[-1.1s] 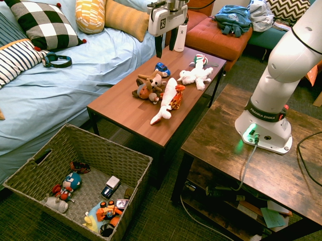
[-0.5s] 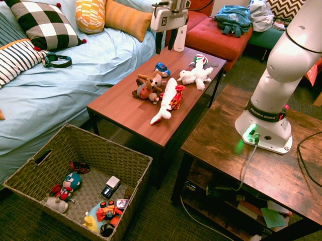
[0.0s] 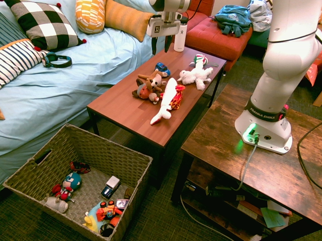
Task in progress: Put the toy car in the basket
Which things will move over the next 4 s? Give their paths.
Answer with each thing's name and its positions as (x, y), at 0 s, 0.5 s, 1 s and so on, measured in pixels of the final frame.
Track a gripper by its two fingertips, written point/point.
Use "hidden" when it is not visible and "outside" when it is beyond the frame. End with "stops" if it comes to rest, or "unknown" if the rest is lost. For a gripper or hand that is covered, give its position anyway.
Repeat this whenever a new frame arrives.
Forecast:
blue toy car: (162, 70) (162, 70) (162, 70) (162, 70) (161, 67) (158, 53) (136, 64) (111, 96) (91, 123)
gripper: (208, 140)/(199, 142) (208, 148)/(198, 150) (209, 150)/(199, 152) (207, 151)/(200, 153) (205, 150)/(200, 151) (207, 136)/(201, 137) (190, 148)/(184, 152) (158, 190)/(151, 197) (148, 192)/(141, 199)

